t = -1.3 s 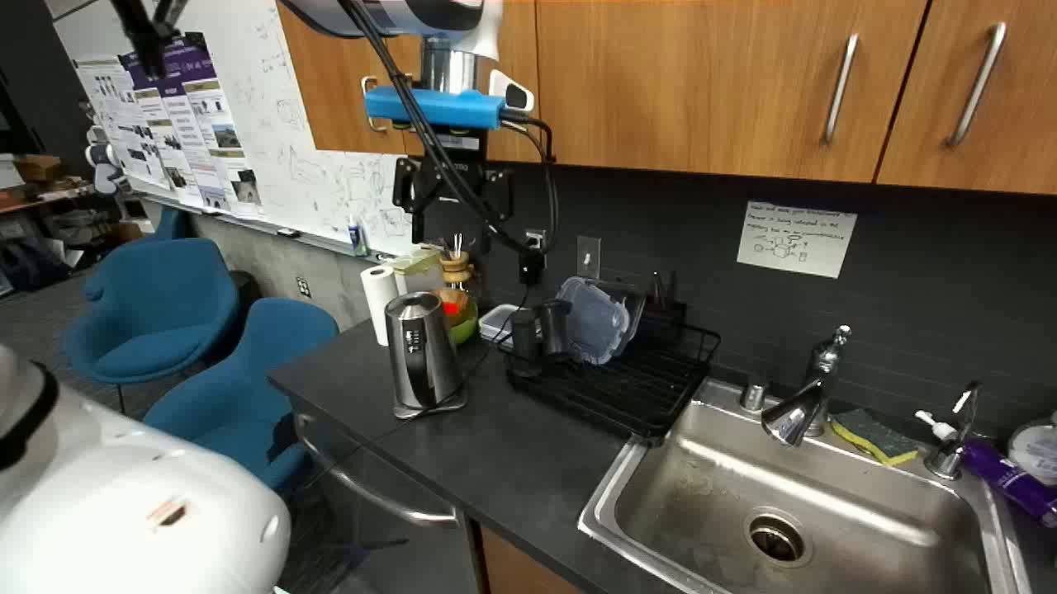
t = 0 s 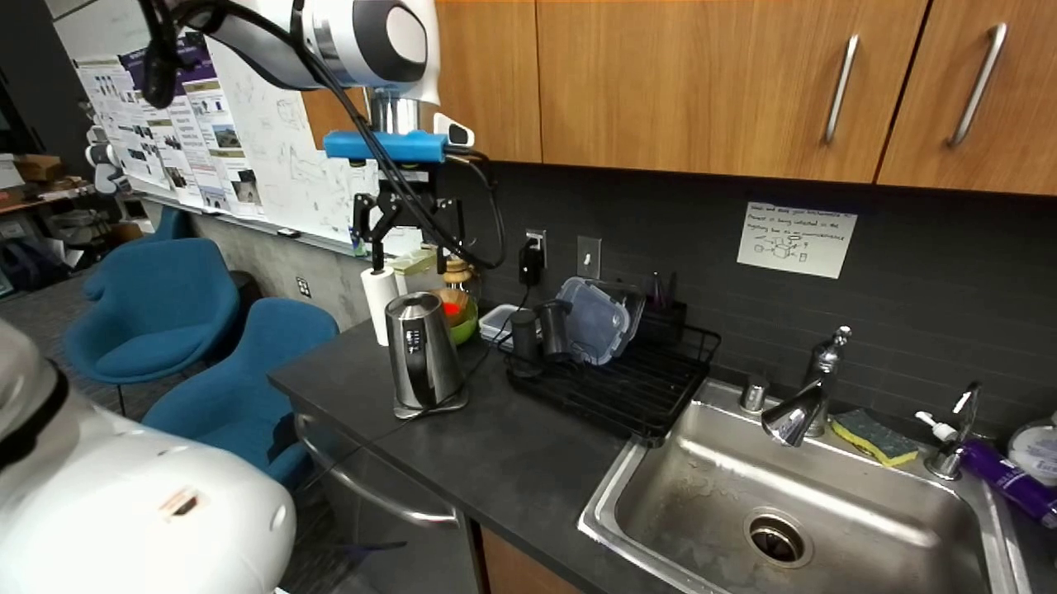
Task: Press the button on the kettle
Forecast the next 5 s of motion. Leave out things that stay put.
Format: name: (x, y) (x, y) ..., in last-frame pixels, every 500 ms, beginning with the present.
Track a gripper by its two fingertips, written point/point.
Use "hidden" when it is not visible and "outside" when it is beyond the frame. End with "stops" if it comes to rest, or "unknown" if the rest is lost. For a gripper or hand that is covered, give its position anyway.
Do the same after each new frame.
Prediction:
gripper: (440, 274)/(382, 271) (435, 286)/(381, 287) (446, 291)/(393, 294) (440, 303)/(404, 307) (423, 312)/(418, 313) (416, 316)/(416, 316) (413, 321)/(413, 322) (411, 326)/(411, 326) (411, 331)/(411, 331) (410, 340)/(410, 340) (410, 349)/(409, 349)

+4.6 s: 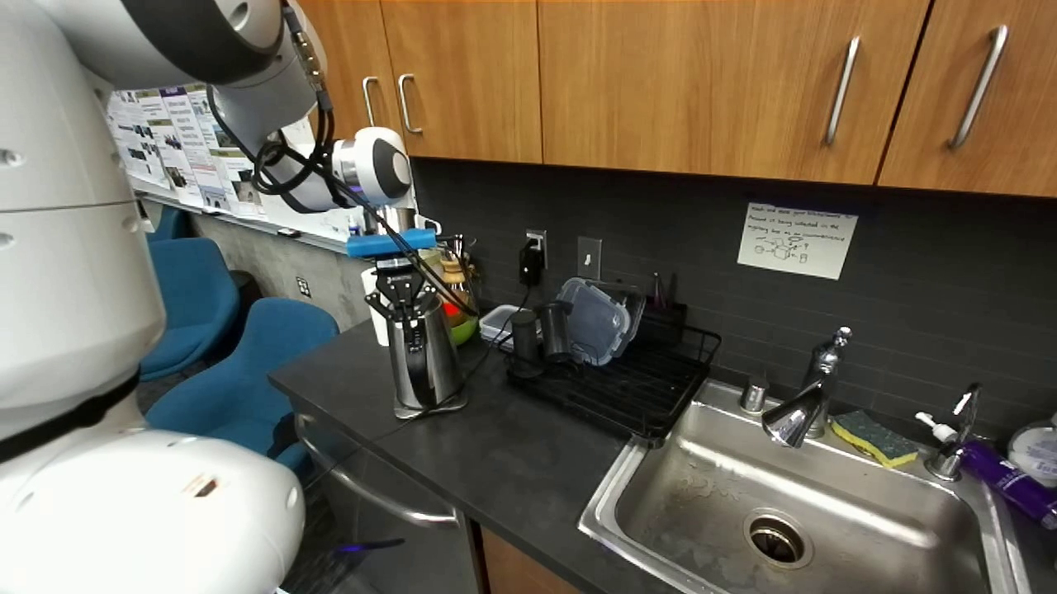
gripper: (410, 342)/(410, 342) (409, 351)/(409, 351) (408, 353)/(407, 353) (409, 352)/(408, 352) (410, 350)/(410, 350) (413, 352)/(413, 352) (420, 358)/(420, 358) (420, 359)/(419, 359) (422, 346)/(422, 346) (435, 339)/(424, 341) (439, 337)/(419, 340)

